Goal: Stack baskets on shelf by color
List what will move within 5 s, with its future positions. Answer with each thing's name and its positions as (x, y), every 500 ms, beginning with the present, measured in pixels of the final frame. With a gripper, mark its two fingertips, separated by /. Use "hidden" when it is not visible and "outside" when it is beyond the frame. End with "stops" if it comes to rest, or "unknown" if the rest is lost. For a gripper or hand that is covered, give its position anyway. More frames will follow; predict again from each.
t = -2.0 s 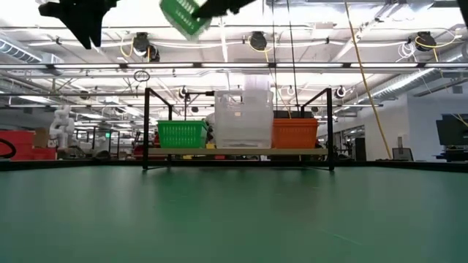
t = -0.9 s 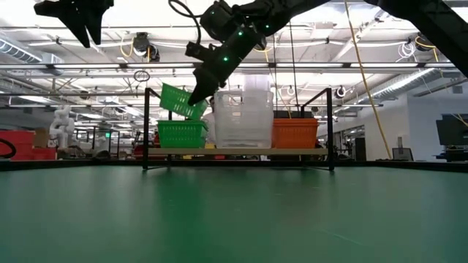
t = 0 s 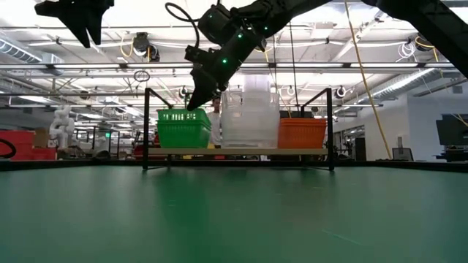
clear plastic bin: (250, 120) (250, 120) (250, 120) (250, 120) (250, 120) (246, 120) (237, 120) stops
stack of orange baskets: (301, 133) (301, 133) (301, 133) (301, 133) (301, 133) (298, 133) (291, 132) stops
robot's left gripper: (89, 49)/(99, 46) (91, 49)/(99, 47) (134, 40)/(141, 35) (145, 56)/(152, 52) (145, 58)/(153, 54) (150, 58)/(157, 54) (150, 57)/(158, 53) (156, 20)/(161, 14) (155, 19)/(158, 14) (162, 40)/(162, 40) (166, 14)/(166, 13)
robot's right gripper: (191, 110)/(193, 110) (197, 61)/(202, 62) (284, 78)/(286, 78) (330, 100)/(330, 100) (337, 129)/(337, 129) (317, 126)/(317, 126) (318, 120)/(318, 120) (337, 93)/(337, 93) (296, 4)/(296, 4) outside outside

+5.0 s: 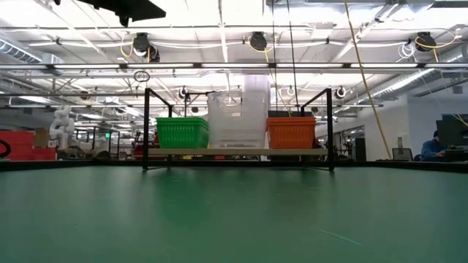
robot's left gripper: (166, 14)/(166, 13) (149, 7)/(149, 7) (147, 8)/(147, 8) (143, 12)/(143, 12) (154, 39)/(154, 39) (139, 60)/(138, 60) (119, 70)/(119, 70) (121, 63)/(120, 63) (112, 52)/(110, 51) (111, 50)/(110, 49) (109, 45)/(107, 43)
robot's right gripper: outside outside (249, 13)/(249, 13) (275, 16)/(275, 16) (331, 5)/(331, 5) (347, 54)/(347, 54) (358, 64)/(358, 64) (373, 44)/(373, 44) (368, 43)/(368, 43) (355, 62)/(355, 62) (365, 34)/(365, 34)

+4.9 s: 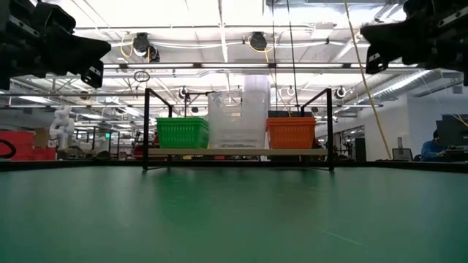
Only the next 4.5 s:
robot's left gripper: (109, 47)/(107, 45) (109, 38)/(107, 37) (108, 63)/(106, 62) (103, 68)/(101, 67) stops
robot's right gripper: (361, 55)/(361, 55) (371, 59)/(371, 59) (362, 70)/(362, 70) stops

